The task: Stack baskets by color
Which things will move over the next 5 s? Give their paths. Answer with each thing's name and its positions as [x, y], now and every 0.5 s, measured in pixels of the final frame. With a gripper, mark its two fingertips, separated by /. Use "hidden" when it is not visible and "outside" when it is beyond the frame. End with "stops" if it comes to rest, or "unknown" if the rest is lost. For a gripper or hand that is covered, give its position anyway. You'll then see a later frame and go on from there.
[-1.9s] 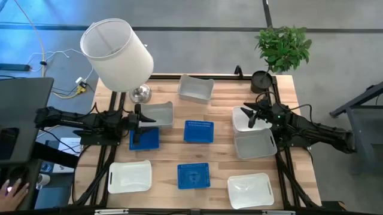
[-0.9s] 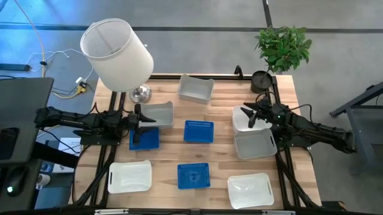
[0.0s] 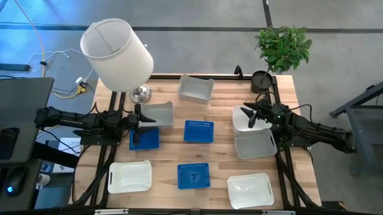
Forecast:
robot's right gripper: [241, 108]/[243, 104] [241, 108]/[243, 104] [241, 108]/[243, 104] [241, 108]/[243, 104] [241, 108]/[243, 104] [241, 108]/[243, 104] [241, 107]/[243, 103] [239, 111]/[241, 108] [246, 110]/[246, 106] [253, 111]/[254, 107] [252, 122]/[253, 118]

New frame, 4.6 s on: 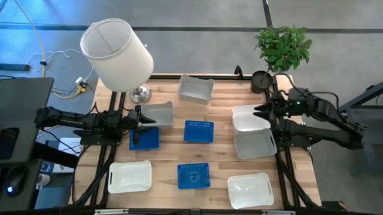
gray plastic basket: [256, 144] [256, 144] [256, 144] [256, 144] [256, 144] [256, 144] [256, 143] [256, 142] [248, 139] [227, 116] [209, 72]
robot's right gripper: [253, 114]/[254, 110] [251, 124]/[252, 119] [250, 138]/[250, 134] [249, 153]/[249, 148] [250, 159]/[250, 153] [252, 161]/[252, 155] [259, 158]/[260, 152] [258, 157]/[258, 156] [246, 154]/[246, 154] [226, 131]/[226, 131] [207, 91]/[207, 91]

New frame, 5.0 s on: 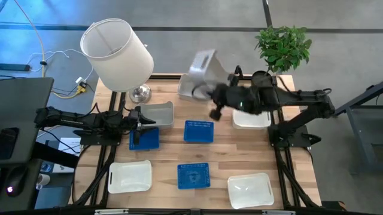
gray plastic basket: [209, 72] [218, 35] [216, 31] [201, 52] [194, 69] [195, 78] [198, 82] [203, 85] [205, 87] [206, 89] [207, 90]
gray plastic basket: [196, 89] [196, 89] [196, 89] [196, 89] [196, 89] [196, 89] [198, 89] [203, 90] [205, 90] stops
robot's right gripper: [207, 91]/[207, 91] [209, 51]/[209, 51] [208, 46]/[208, 46] [197, 68]/[197, 68] [196, 84]/[196, 84] [198, 92]/[198, 92] [200, 95]/[200, 95] [206, 97]/[206, 97] [209, 97]/[209, 97] [210, 98]/[210, 97] [210, 98]/[210, 94]

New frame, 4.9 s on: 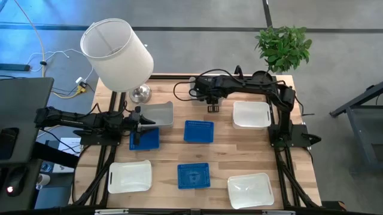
blue perforated basket: [144, 139] [144, 139] [144, 139] [144, 139] [144, 139] [144, 139] [144, 138] [146, 141] [153, 140] [162, 134] [168, 124]
robot's left gripper: [156, 124]/[156, 129] [155, 124]/[155, 128] [153, 126]/[153, 131] [152, 139]/[152, 144] [148, 145]/[148, 150] [148, 145]/[147, 150] [146, 148]/[147, 149] [147, 152]/[147, 152] [153, 154]/[153, 154] [162, 147]/[162, 147] [167, 133]/[167, 133]
robot's right gripper: [210, 99]/[210, 95] [208, 100]/[209, 96] [213, 101]/[214, 97] [214, 103]/[216, 99] [215, 104]/[216, 99] [215, 105]/[216, 100] [214, 106]/[216, 102] [207, 109]/[209, 105] [202, 111]/[204, 107] [194, 109]/[195, 105] [185, 103]/[186, 98]

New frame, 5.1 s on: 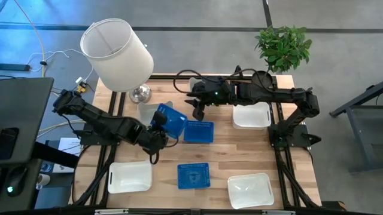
blue perforated basket: [169, 121] [165, 115] [166, 121] [166, 123] [167, 125] [170, 126] [171, 127] [177, 123] [184, 118] [193, 114] [200, 121]
robot's left gripper: [168, 131]/[168, 131] [164, 125]/[164, 125] [163, 130]/[163, 130] [164, 131]/[164, 131] [165, 133]/[165, 133] [170, 135]/[170, 135] [171, 134]/[170, 135] [172, 131]/[169, 138] [172, 131]/[170, 138] [170, 131]/[169, 139] [167, 134]/[166, 143]
robot's right gripper: [185, 100]/[187, 96] [187, 99]/[188, 94] [185, 113]/[186, 106] [181, 119]/[183, 111] [179, 121]/[181, 114] [181, 122]/[183, 117] [182, 119]/[182, 119] [183, 116]/[183, 116] [190, 112]/[190, 112] [201, 105]/[201, 105] [207, 113]/[207, 113]

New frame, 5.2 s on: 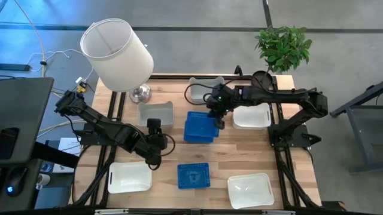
white plastic basket: [251, 191] [251, 191] [251, 191] [251, 191] [251, 191] [251, 191] [251, 191] [251, 190] [250, 187] [250, 186] [249, 173]
robot's right gripper: [207, 117]/[207, 117] [204, 121]/[204, 121] [204, 122]/[204, 122] [205, 122]/[205, 122] [205, 122]/[205, 120] [212, 127]/[213, 123] [228, 156]/[227, 152] [240, 173]/[238, 168] [243, 174]/[242, 169] [245, 173]/[245, 171] [245, 161]/[245, 161]

